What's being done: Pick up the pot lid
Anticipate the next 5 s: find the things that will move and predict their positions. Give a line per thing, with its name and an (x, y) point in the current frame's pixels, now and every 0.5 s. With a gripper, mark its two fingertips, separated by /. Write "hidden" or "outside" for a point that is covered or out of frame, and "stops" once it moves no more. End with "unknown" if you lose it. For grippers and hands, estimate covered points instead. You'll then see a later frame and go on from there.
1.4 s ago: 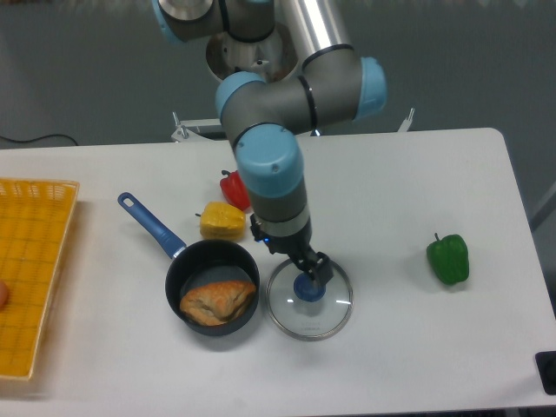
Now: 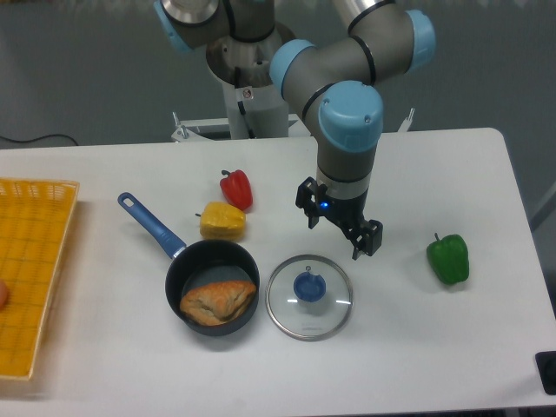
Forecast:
gripper: (356, 254)/(316, 225) (361, 263)/(320, 235) (369, 280)/(332, 249) (368, 281)/(326, 257) (356, 288)/(312, 272) (344, 297)/(301, 279) (334, 299)/(291, 281) stops

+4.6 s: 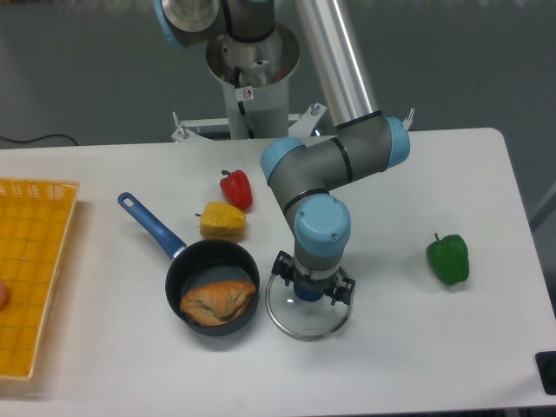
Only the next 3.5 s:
glass pot lid with blue knob: (309, 297) (309, 297) (312, 298) (315, 298) (318, 293) (324, 282) (327, 274) (329, 270)
gripper: (332, 300)/(290, 282) (330, 299)/(292, 283) (328, 299)/(296, 286) (327, 298)/(300, 287) (328, 293)/(304, 282) (333, 281)/(311, 265) (336, 272)/(315, 254) (339, 267)/(319, 248)

